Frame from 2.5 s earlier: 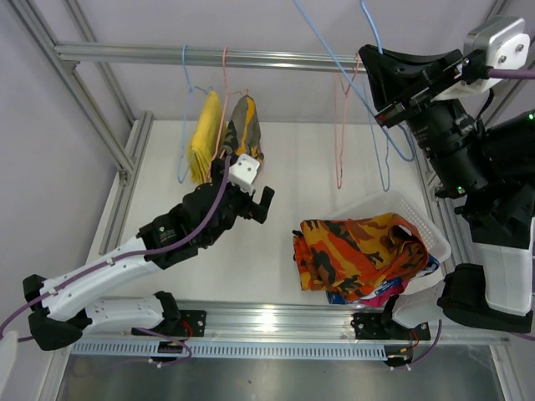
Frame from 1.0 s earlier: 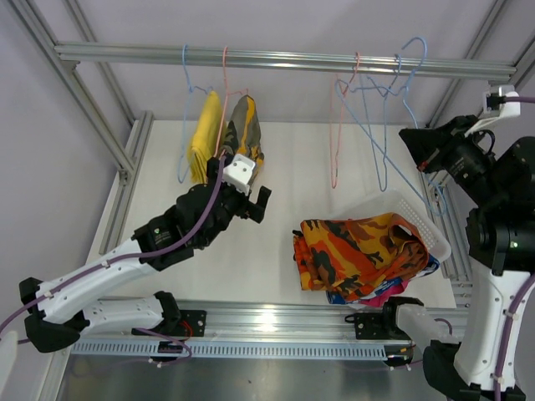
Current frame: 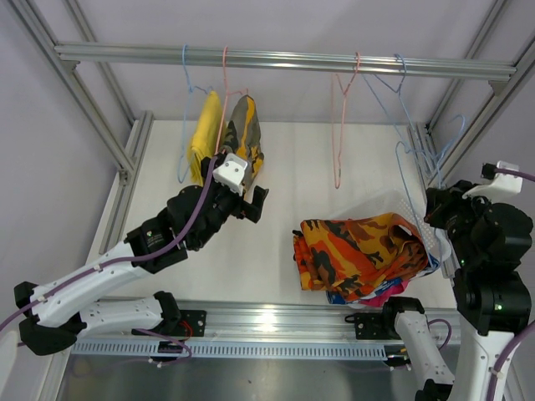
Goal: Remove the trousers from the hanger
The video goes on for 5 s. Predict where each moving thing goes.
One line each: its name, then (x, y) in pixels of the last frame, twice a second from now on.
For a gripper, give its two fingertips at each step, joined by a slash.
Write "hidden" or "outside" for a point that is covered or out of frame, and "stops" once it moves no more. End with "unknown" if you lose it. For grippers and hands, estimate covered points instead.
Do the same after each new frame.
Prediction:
blue wire hanger: (425, 188) (407, 171) (397, 171) (390, 175) (400, 193) (409, 211) (417, 182) (414, 156) (406, 132) (392, 113) (386, 118)
blue wire hanger: (401, 113) (391, 113) (377, 113) (365, 113) (358, 115) (351, 117) stops
left gripper: (206, 160)/(262, 189) (206, 160)/(262, 189) (206, 160)/(262, 189) (207, 160)/(263, 189) (211, 162)/(266, 192) stops
right gripper: (426, 192)/(430, 189) (410, 176)/(413, 174) (399, 175)/(403, 173) (391, 178)/(395, 175) (400, 193)/(403, 191) (408, 209)/(411, 206) (414, 180)/(417, 177) (410, 155)/(414, 153) (403, 132)/(407, 130) (387, 119)/(390, 116) (381, 129)/(388, 123)

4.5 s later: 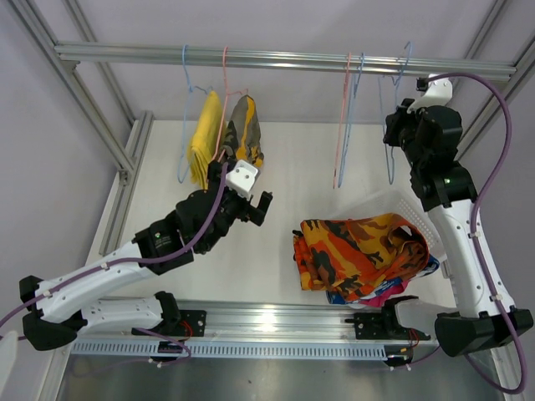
pink wire hanger: (227, 114) (227, 114) (227, 114) (226, 114) (224, 114) (223, 114) (224, 114) (225, 114) (229, 115) (236, 115) (254, 111)
grey and yellow camouflage trousers: (242, 150) (242, 150) (242, 150) (242, 151) (242, 152) (242, 153) (242, 153) (242, 153) (242, 154) (245, 160) (274, 150)
left gripper: (214, 163)/(267, 194) (213, 162)/(266, 193) (210, 162)/(264, 192) (197, 160)/(254, 186) (175, 153)/(235, 177) (156, 145)/(218, 168) (166, 113)/(222, 134) (190, 101)/(235, 122) (228, 115)/(254, 136) (253, 129)/(255, 134) (259, 129)/(259, 133)
right gripper: (387, 118)/(390, 115) (382, 129)/(388, 124) (382, 129)/(404, 115) (401, 113)/(451, 109) (383, 125)/(445, 124) (389, 135)/(457, 134) (398, 150)/(469, 149) (396, 158)/(469, 156) (390, 161)/(461, 156) (385, 163)/(455, 158) (386, 167)/(455, 162)

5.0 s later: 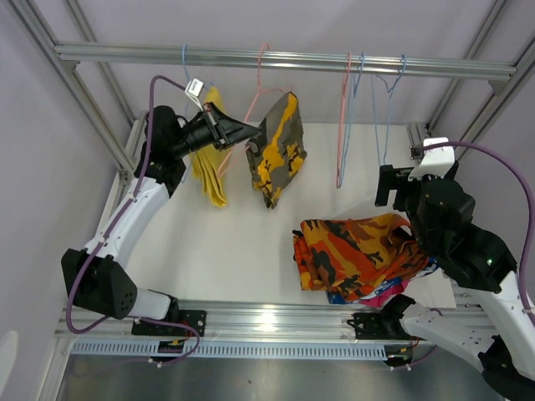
pink wire hanger: (255, 111) (252, 97) (230, 99) (228, 139) (226, 162) (221, 164) stops
grey and yellow camouflage trousers: (277, 150) (273, 135) (253, 134) (252, 171) (252, 197) stops
left gripper: (259, 129)/(259, 133) (254, 111)/(254, 116) (233, 116)/(233, 120) (227, 154)/(227, 158) (226, 176)/(226, 180) (224, 180)/(224, 184) stops
right gripper: (386, 167)/(455, 162) (390, 153)/(466, 148) (339, 140)/(408, 125) (269, 181)/(326, 147) (237, 211)/(288, 172) (226, 213)/(271, 178) (223, 201)/(264, 171) (221, 200)/(259, 170) (225, 189)/(251, 173) (234, 185)/(242, 179) (239, 185)/(243, 182)

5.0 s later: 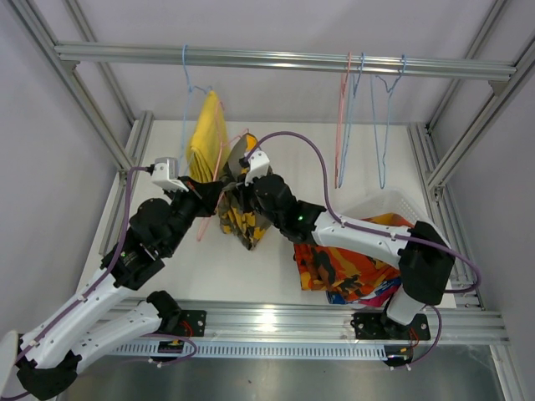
blue wire hanger: (382, 116) (389, 117) (383, 116) (382, 116) (384, 117) (382, 116) (382, 116) (383, 116) (385, 117) (389, 115) (393, 114)
blue wire hanger: (349, 115) (347, 115) (349, 115) (349, 115) (349, 115) (349, 115) (349, 115) (349, 115) (347, 115) (352, 111) (357, 107)
pink wire hanger: (222, 165) (229, 166) (228, 166) (226, 167) (225, 167) (224, 167) (225, 167) (227, 165) (229, 165) (236, 168) (243, 170)
grey and yellow camouflage trousers: (249, 193) (255, 197) (255, 198) (254, 198) (253, 199) (254, 199) (255, 197) (255, 194) (253, 189) (292, 206) (331, 224)
left gripper: (223, 182)/(223, 186) (225, 183)/(225, 187) (226, 183)/(226, 187) (226, 184)/(226, 188) (226, 184)/(226, 188) (226, 184)/(226, 188) (226, 184)/(226, 188) (226, 183)/(226, 187) (230, 179)/(230, 183) (233, 181)/(234, 185) (236, 184)/(237, 187)
right gripper: (238, 185)/(242, 182) (253, 181)/(257, 178) (248, 183)/(254, 179) (236, 187)/(247, 181) (230, 190)/(244, 183) (229, 194)/(241, 187) (232, 194)/(239, 189) (236, 189)/(240, 186) (243, 170)/(247, 166) (292, 188)/(296, 185) (341, 207)/(344, 203)

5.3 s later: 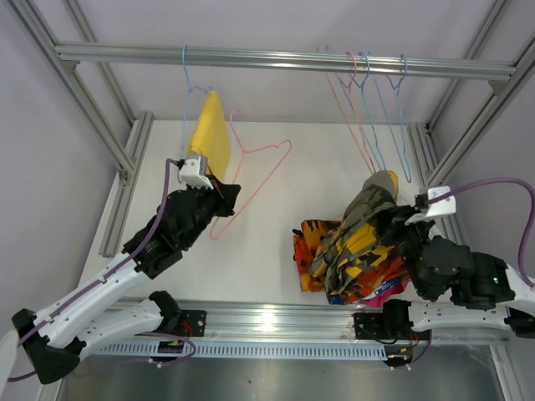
blue wire hanger: (395, 113) (394, 114) (393, 116) (392, 117) (392, 117) (392, 117) (388, 102) (388, 119) (382, 115) (384, 115) (388, 116)
blue wire hanger: (361, 104) (358, 108) (357, 113) (357, 117) (354, 116) (352, 115) (349, 115) (351, 116) (358, 116) (352, 115) (353, 116)
pink wire hanger: (350, 104) (346, 110) (347, 112) (347, 115) (345, 115) (344, 115) (337, 115) (339, 115) (348, 115) (339, 115) (341, 115)
pink wire hanger: (247, 171) (249, 173) (251, 174) (253, 175) (254, 176) (255, 176) (259, 179) (259, 179) (261, 180) (256, 174) (244, 156)
grey and yellow camouflage trousers: (358, 236) (364, 233) (368, 232) (373, 230) (370, 225) (368, 219) (366, 208) (368, 211) stops
left gripper: (238, 185)/(240, 189) (240, 187)/(241, 190) (242, 189)/(243, 192) (243, 190)/(245, 194) (244, 190)/(246, 194) (245, 190)/(246, 194) (250, 194)/(252, 197) (250, 194)/(252, 197) (251, 195)/(252, 198) (246, 189)/(248, 193) (232, 174)/(235, 176)
right gripper: (375, 220)/(378, 216) (392, 223)/(395, 219) (402, 226)/(405, 222) (411, 228)/(414, 225) (384, 215)/(388, 211) (357, 201)/(361, 197) (365, 204)/(369, 201) (373, 217)/(377, 213) (372, 221)/(395, 209) (388, 211)/(425, 198) (390, 208)/(431, 196)

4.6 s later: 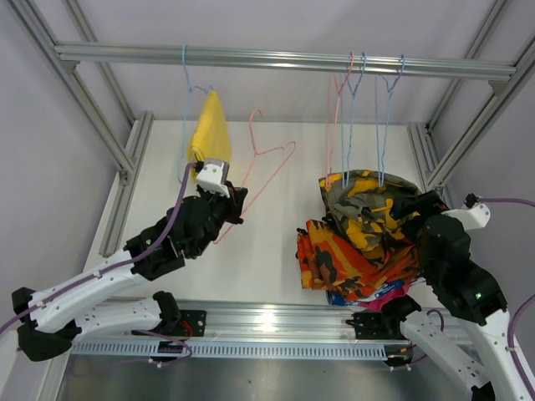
pink wire hanger: (255, 172) (239, 151) (246, 101) (256, 112) (261, 109) (251, 110) (261, 110) (251, 110) stops
yellow trousers: (210, 149) (210, 149) (210, 149) (210, 149) (210, 149) (210, 149) (210, 149) (215, 150) (227, 153) (221, 156) (203, 144)
blue wire hanger: (191, 113) (191, 113) (191, 113) (191, 113) (191, 113) (191, 113) (191, 113) (199, 113) (207, 114) (205, 114) (187, 97)
left gripper: (245, 188)/(247, 191) (227, 168)/(230, 170) (236, 128)/(240, 128) (253, 122)/(256, 123) (197, 130)/(245, 133) (135, 108)/(201, 119) (165, 111)/(188, 112) (206, 130)/(209, 133) (214, 130)/(216, 134) (210, 125)/(212, 128) (196, 109)/(197, 113)
right gripper: (392, 208)/(433, 195) (390, 208)/(430, 197) (377, 205)/(414, 192) (364, 211)/(397, 198) (363, 211)/(396, 199) (363, 209)/(401, 196) (365, 207)/(404, 194) (367, 209)/(406, 199) (362, 213)/(406, 203) (362, 214)/(408, 206) (363, 214)/(410, 206)

